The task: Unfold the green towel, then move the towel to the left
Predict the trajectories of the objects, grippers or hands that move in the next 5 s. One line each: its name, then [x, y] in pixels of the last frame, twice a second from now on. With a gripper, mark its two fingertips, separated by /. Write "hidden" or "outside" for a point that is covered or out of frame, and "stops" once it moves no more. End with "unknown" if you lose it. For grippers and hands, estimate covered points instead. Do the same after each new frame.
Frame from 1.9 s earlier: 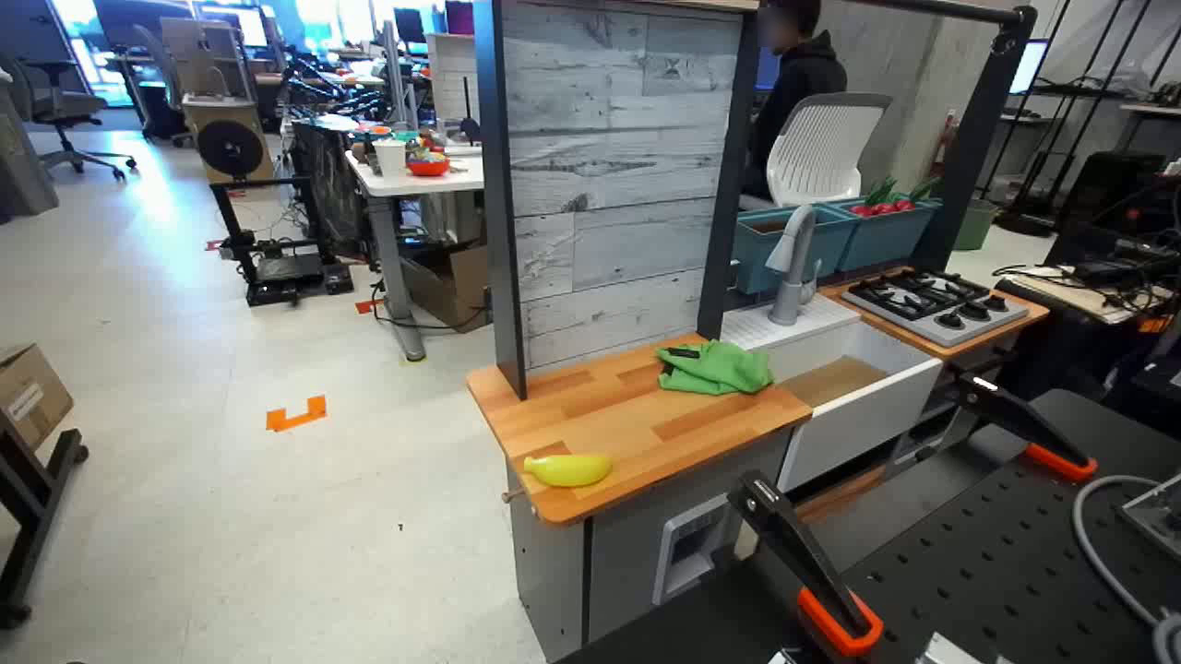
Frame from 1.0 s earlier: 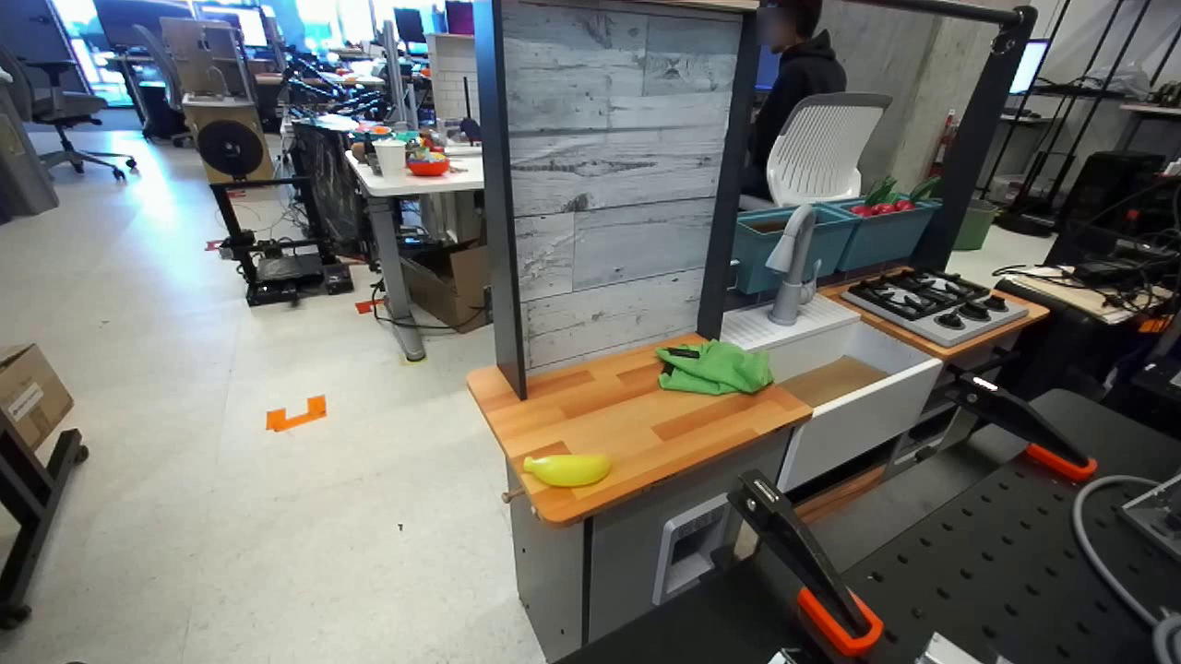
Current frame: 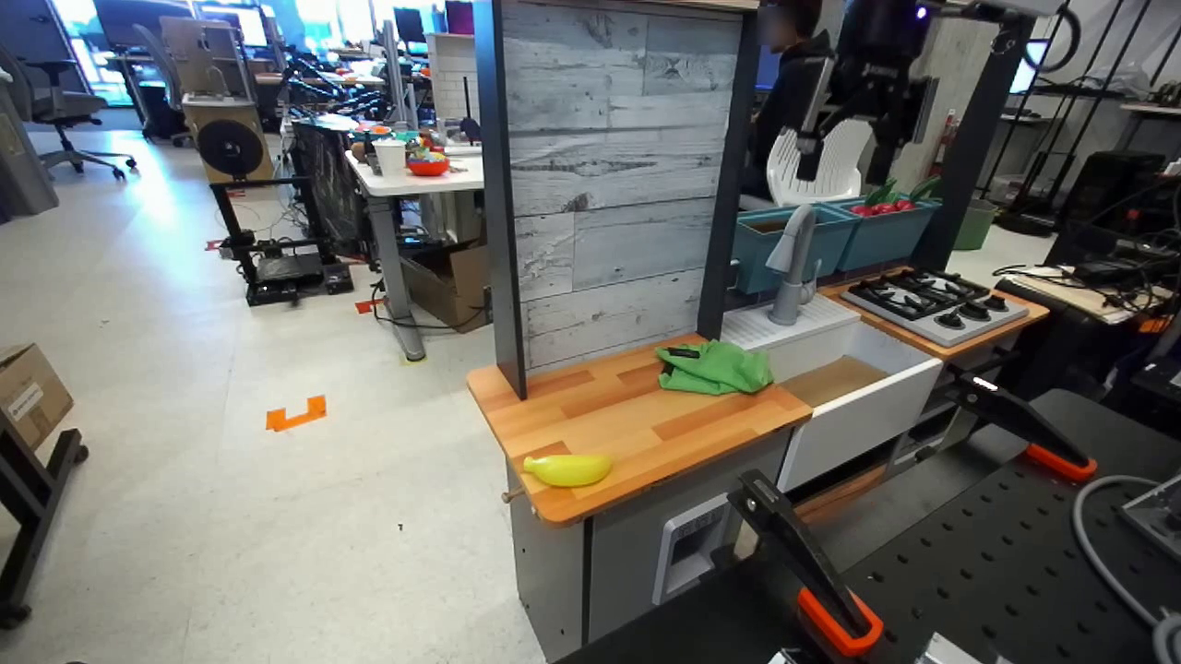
green towel: [714, 369] [714, 369] [714, 369] [714, 369] [714, 369] [715, 366] [715, 355] [710, 352] [683, 351] [679, 333] [702, 329]
gripper: [873, 184]/[809, 181] [841, 268]/[782, 265] [821, 314]/[765, 312] [800, 341]/[745, 341] [773, 362]/[743, 364] [752, 356]/[751, 356] [738, 316]/[737, 316] [723, 289]/[722, 289] [707, 251]/[706, 251] [698, 212]/[696, 212] [720, 219]/[718, 219]

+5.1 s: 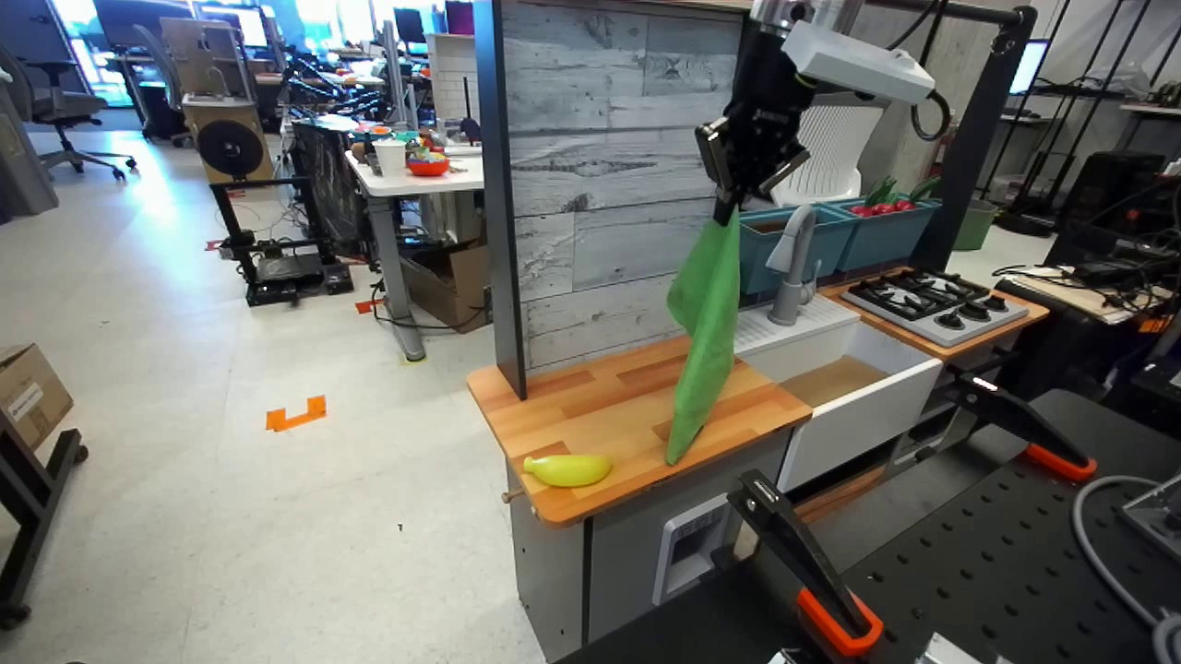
green towel: [705, 328] [727, 345] [727, 372] [720, 381] [705, 386] [695, 401] stops
gripper: [725, 222]/[724, 222] [751, 238]/[750, 238] [732, 282]/[730, 282] [700, 294]/[699, 294] [666, 306]/[665, 306] [656, 349]/[655, 349] [657, 368]/[644, 369] [675, 358]/[630, 362] [715, 309]/[660, 313] [769, 333]/[716, 343] [775, 372]/[722, 385]

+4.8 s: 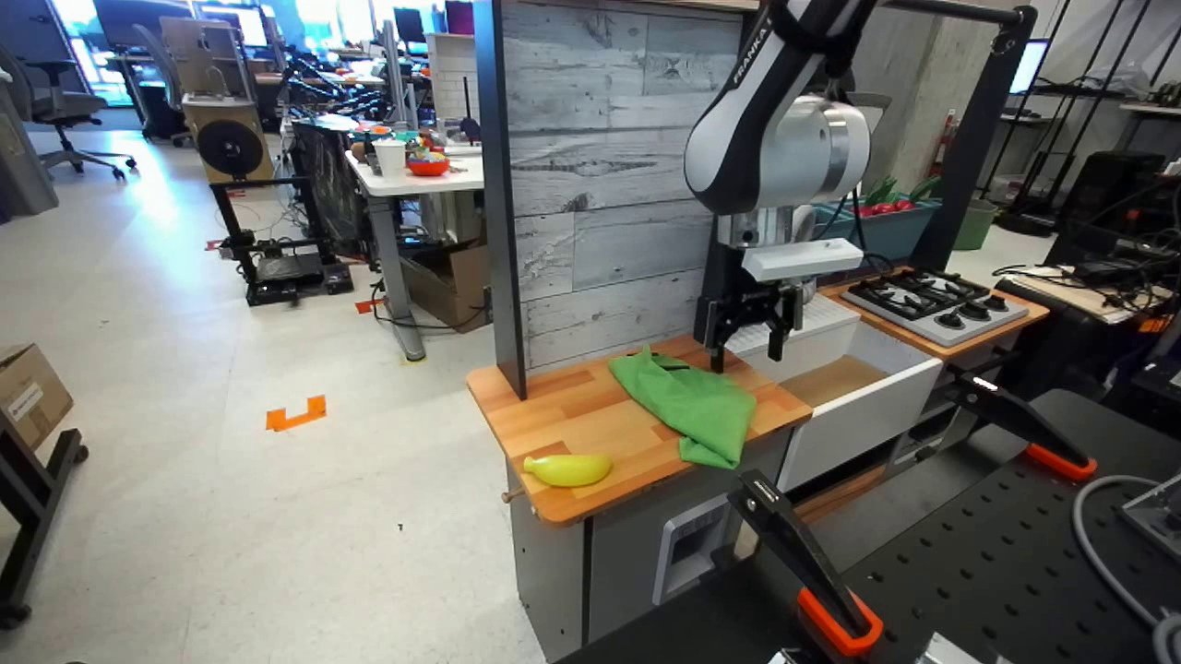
green towel: [692, 404] [694, 403] [697, 395] [694, 386] [685, 370] [667, 358] [644, 368] [636, 388] [634, 398] [633, 402] [631, 407]
gripper: [773, 357]/[720, 369] [766, 390]/[728, 401] [745, 390]/[737, 392] [737, 371]/[734, 372] [722, 329]/[720, 329] [688, 306]/[686, 306] [645, 316]/[642, 316] [631, 342]/[628, 343] [643, 373]/[640, 373] [653, 381]/[640, 384] [673, 371]/[629, 382]

